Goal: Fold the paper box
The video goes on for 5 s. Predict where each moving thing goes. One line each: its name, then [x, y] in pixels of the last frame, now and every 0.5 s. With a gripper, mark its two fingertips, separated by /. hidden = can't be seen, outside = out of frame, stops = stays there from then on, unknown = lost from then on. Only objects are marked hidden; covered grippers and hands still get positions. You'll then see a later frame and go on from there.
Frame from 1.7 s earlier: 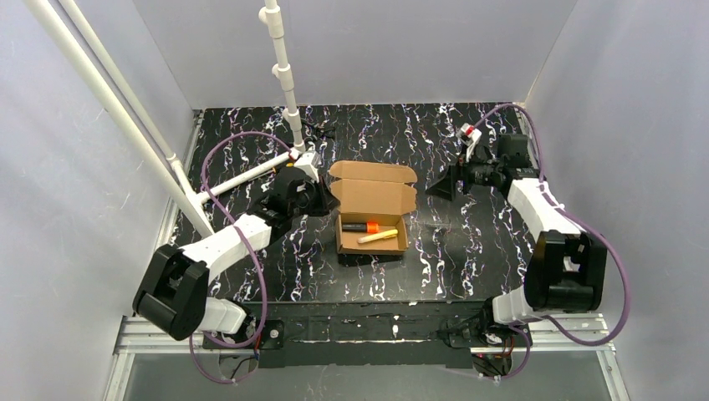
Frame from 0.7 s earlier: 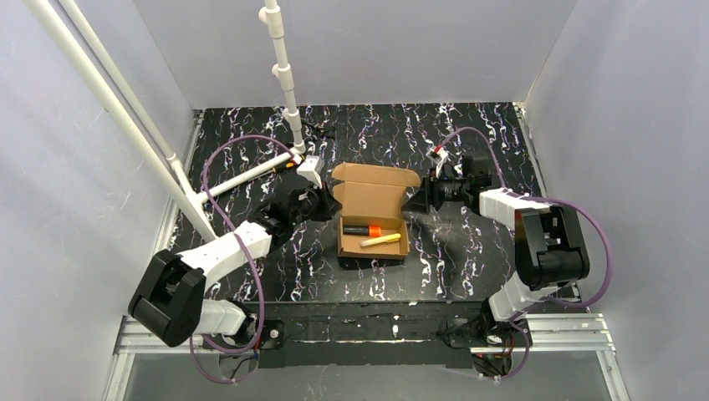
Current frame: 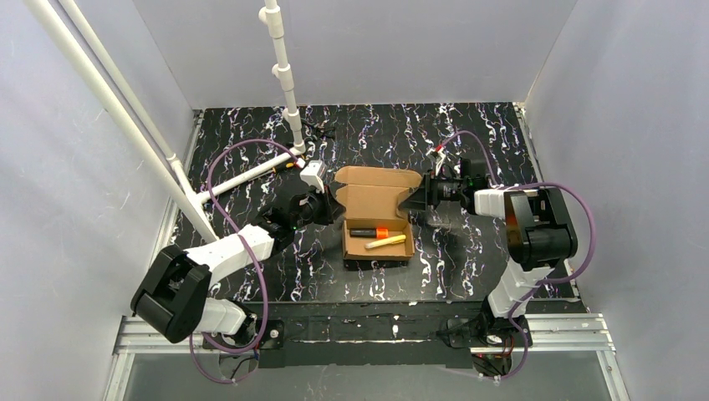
brown cardboard box: [378, 213] [377, 213] [376, 213] [377, 215] [378, 217] [379, 221] [380, 227] stops
black and orange marker: [369, 233] [369, 231] [369, 230] [370, 232] [371, 236] [373, 241] [373, 248] stops
yellow marker: [385, 241] [385, 241] [384, 241] [385, 246] [387, 252] [389, 258] [391, 265] [394, 267] [386, 266] stops
robot's left gripper: [345, 208]/[346, 208] [345, 209]/[346, 209] [341, 207]/[342, 207] [341, 207]/[343, 207] [319, 199]/[332, 198] [319, 221]/[324, 220] [340, 222]/[347, 222] [340, 224]/[351, 227] [340, 230]/[351, 235] [324, 218]/[326, 218] [337, 228]/[339, 228]
robot's right gripper: [398, 205]/[403, 201] [395, 205]/[397, 203] [396, 205]/[397, 202] [397, 205]/[397, 205] [399, 208]/[399, 208] [402, 209]/[402, 209] [401, 217]/[401, 217] stops

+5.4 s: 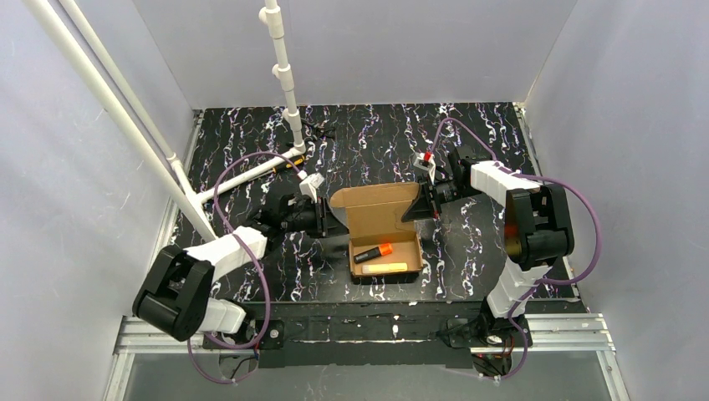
black and orange marker: [372, 253] [371, 256] [370, 259] [370, 260] [371, 262] [372, 264] [372, 264] [372, 266] [377, 270] stops
robot's left gripper: [346, 230]/[348, 230] [347, 224]/[353, 224] [346, 218]/[355, 220] [355, 218]/[359, 220] [359, 221]/[359, 222] [353, 231]/[355, 232] [354, 233]/[355, 233] [349, 225]/[352, 226] [332, 209]/[344, 212] [335, 212]/[347, 211] [347, 210]/[351, 211]

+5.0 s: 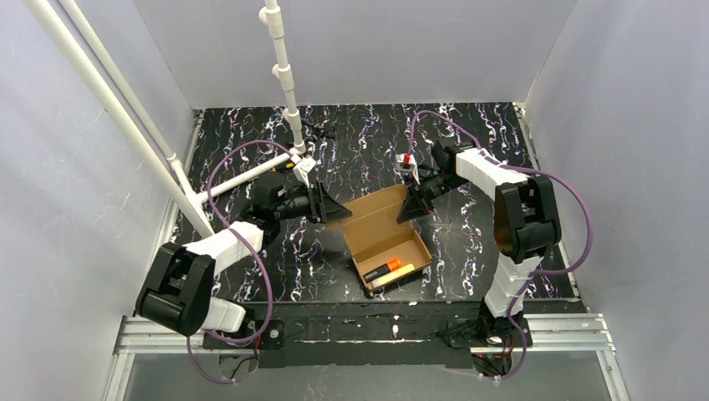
brown cardboard box: [382, 236] [382, 235] [371, 218] [371, 219] [372, 222] [372, 222] [372, 220] [371, 221] [376, 222] stops
black and orange marker: [382, 270] [382, 268] [367, 245] [366, 244] [366, 244] [366, 244] [366, 244] [366, 244] [368, 239] stops
yellow marker: [392, 276] [393, 273] [377, 251] [376, 249] stops
robot's left gripper: [344, 211]/[351, 212] [352, 207]/[353, 208] [345, 192]/[347, 193] [351, 198]/[353, 200] [353, 205]/[355, 207] [351, 207]/[354, 209] [354, 198]/[356, 201] [354, 201]/[357, 204] [308, 179]/[336, 195] [322, 229]/[329, 229] [340, 220]/[346, 219]
robot's right gripper: [397, 220]/[397, 219] [400, 224]/[400, 211] [407, 211]/[409, 194] [415, 206]/[418, 197] [413, 204]/[416, 195] [408, 205]/[410, 187] [391, 198]/[387, 170] [382, 190]/[381, 183] [398, 191]/[398, 191] [402, 196]/[402, 196] [401, 197]/[401, 197]

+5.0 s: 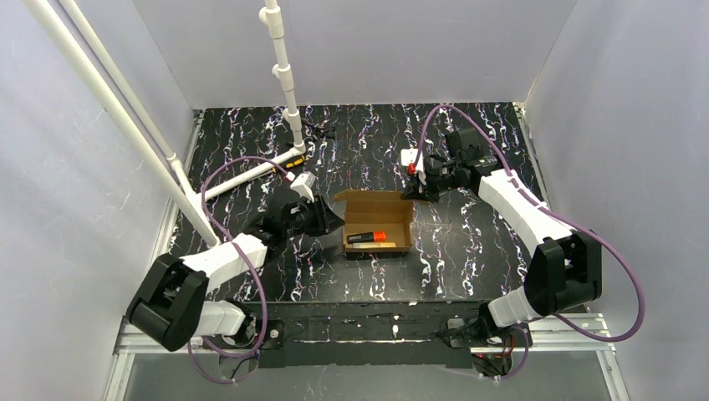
robot's left gripper: [338, 222]/[343, 221] [342, 222]/[347, 221] [337, 232]/[343, 231] [323, 232]/[331, 231] [316, 231]/[330, 230] [320, 232]/[333, 230] [328, 234]/[334, 233] [340, 238]/[344, 238] [334, 241]/[339, 240] [330, 238]/[331, 238] [345, 244]/[346, 244]
robot's right gripper: [401, 196]/[401, 196] [401, 199]/[401, 199] [401, 217]/[401, 217] [402, 226]/[401, 225] [405, 237]/[402, 227] [406, 241]/[402, 226] [406, 241]/[401, 226] [403, 239]/[400, 224] stops

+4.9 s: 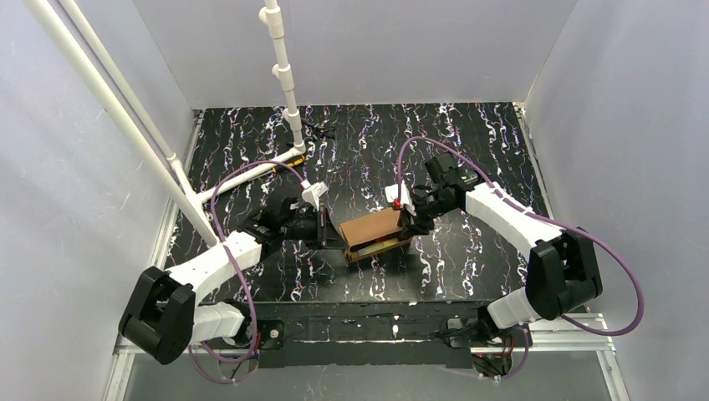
robot's left gripper: [347, 245]/[348, 245] [344, 246]/[345, 246] [347, 250]/[348, 249] [348, 253]/[349, 252] [339, 252]/[340, 252] [332, 239]/[334, 239] [351, 237]/[352, 237] [352, 245]/[353, 245] [349, 243]/[351, 243] [328, 233]/[343, 232] [324, 246]/[343, 237]
robot's right gripper: [399, 236]/[398, 226] [399, 234]/[398, 226] [400, 237]/[397, 227] [407, 259]/[398, 233] [391, 232]/[390, 226] [394, 251]/[390, 238] [395, 252]/[392, 237] [391, 241]/[390, 225] [385, 233]/[386, 226] [391, 234]/[391, 217] [387, 251]/[379, 225]

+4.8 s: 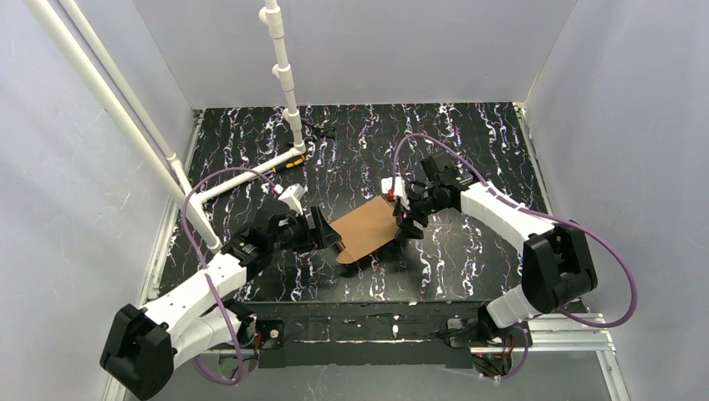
robot's left gripper: [320, 239]/[340, 236] [326, 248]/[345, 237] [331, 245]/[347, 231] [331, 252]/[347, 236] [332, 250]/[345, 234] stops
robot's right gripper: [394, 238]/[393, 216] [387, 255]/[379, 232] [386, 249]/[380, 232] [384, 246]/[380, 231] [384, 245]/[380, 231] [387, 250]/[382, 232] [390, 249]/[385, 226] [390, 209]/[401, 192] [388, 207]/[401, 202] [385, 211]/[391, 208] [387, 207]/[390, 206]

